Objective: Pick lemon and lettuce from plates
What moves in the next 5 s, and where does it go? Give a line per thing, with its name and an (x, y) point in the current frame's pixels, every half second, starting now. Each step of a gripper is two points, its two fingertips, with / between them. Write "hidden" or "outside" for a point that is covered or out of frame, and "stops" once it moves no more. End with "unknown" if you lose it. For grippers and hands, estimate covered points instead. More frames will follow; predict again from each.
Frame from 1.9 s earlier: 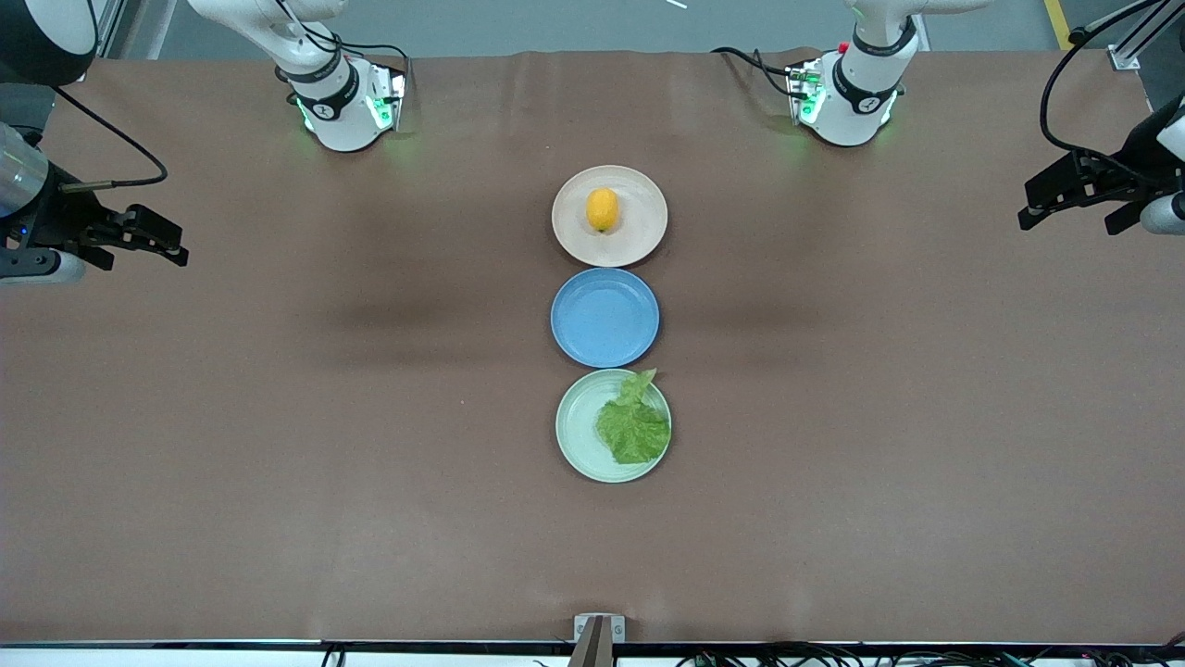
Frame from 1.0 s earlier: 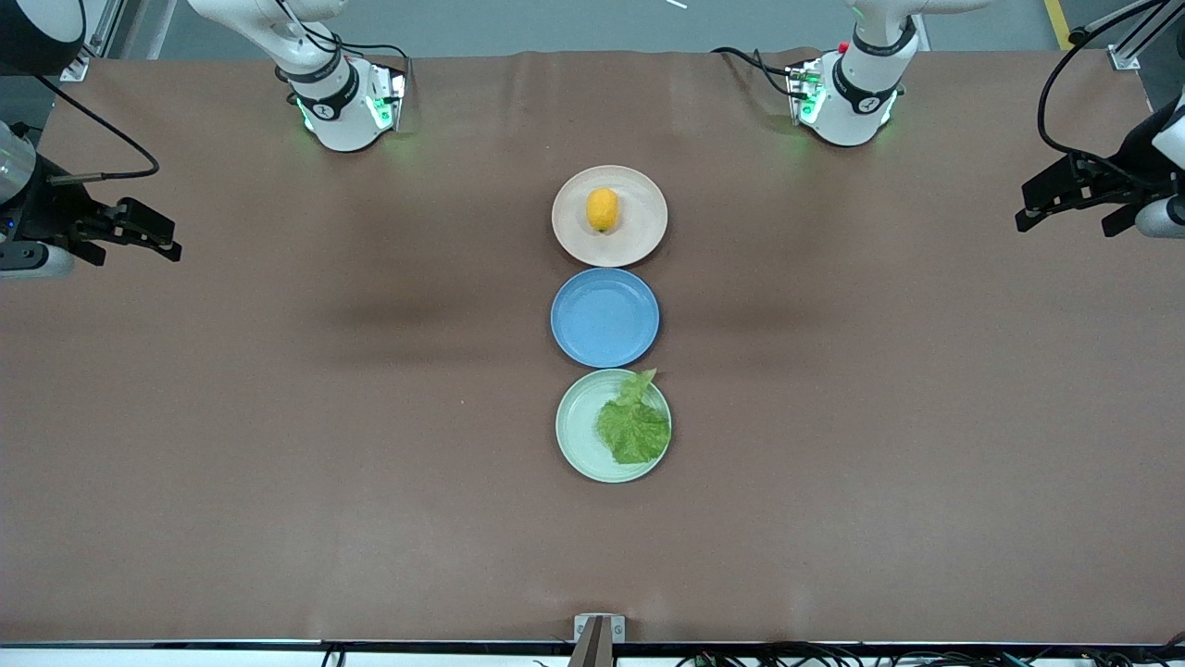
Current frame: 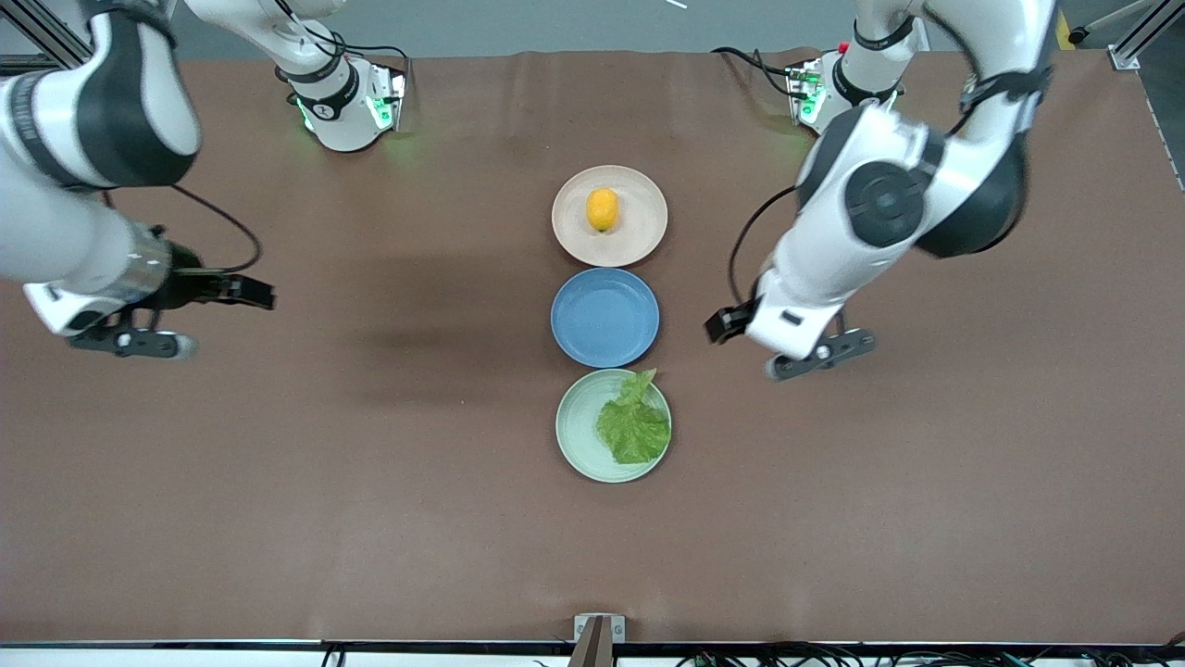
yellow lemon: (602, 209) (602, 209) (602, 209) (602, 209) (602, 209) (602, 210) (602, 211) (581, 234) (464, 288) (341, 348) (333, 361)
green lettuce leaf: (633, 422) (633, 422) (633, 422) (633, 423) (629, 426) (625, 431) (622, 435) (650, 422) (742, 397) (807, 380) (828, 372)
robot's left gripper: (723, 337)/(780, 319) (652, 400)/(696, 371) (625, 428)/(661, 398) (622, 429)/(653, 403) (628, 431)/(649, 414) (634, 427)/(642, 420) (635, 430)/(636, 429) (657, 426)/(658, 426) (755, 405)/(756, 404) (829, 385)/(830, 384) (859, 372)/(859, 371)
robot's right gripper: (207, 296)/(267, 302) (359, 252)/(417, 260) (512, 213)/(566, 216) (570, 199)/(618, 202) (580, 200)/(626, 204) (580, 207)/(624, 210) (585, 210)/(623, 213) (568, 232)/(598, 237) (445, 291)/(480, 296) (319, 349)/(353, 348) (315, 368)/(346, 366)

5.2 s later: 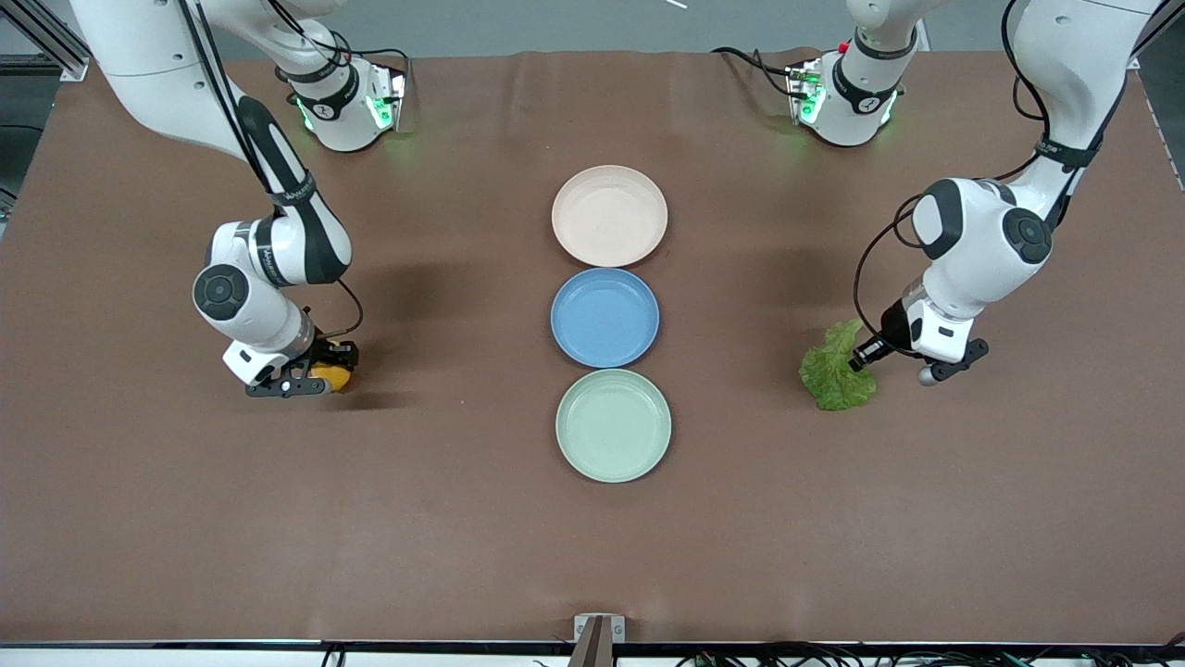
robot's left gripper: (856, 368)/(856, 368) (861, 369)/(863, 368) (869, 370)/(895, 362) (922, 323)/(981, 318) (1007, 267)/(1081, 263) (1032, 239)/(1109, 236) (1032, 237)/(1109, 236) (1032, 237)/(1109, 236) (1032, 237)/(1109, 236) (1031, 237)/(1107, 236) (1023, 240)/(1101, 238)
robot's right gripper: (315, 368)/(346, 366) (306, 368)/(353, 365) (278, 368)/(330, 364) (199, 348)/(262, 345) (170, 354)/(238, 352) (157, 348)/(221, 349) (118, 344)/(184, 344) (127, 299)/(193, 297) (116, 287)/(183, 286) (116, 279)/(183, 278) (116, 266)/(183, 264)

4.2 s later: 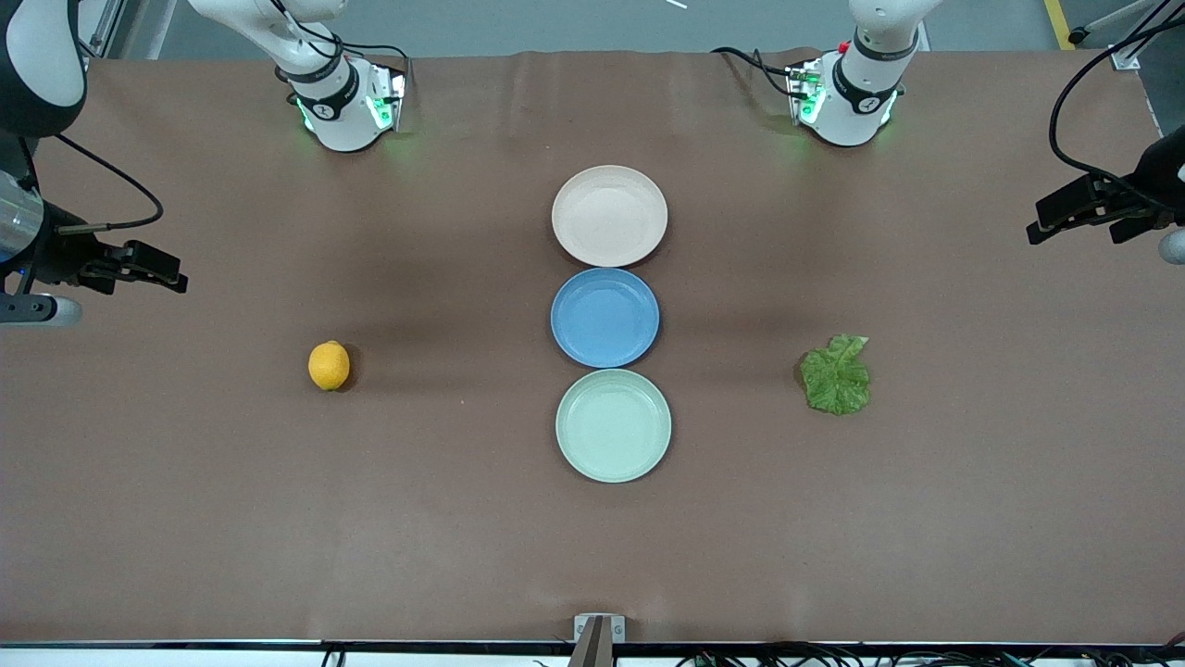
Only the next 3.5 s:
robot's right gripper: (114, 286)/(181, 285) (116, 273)/(183, 271) (113, 259)/(181, 257) stops

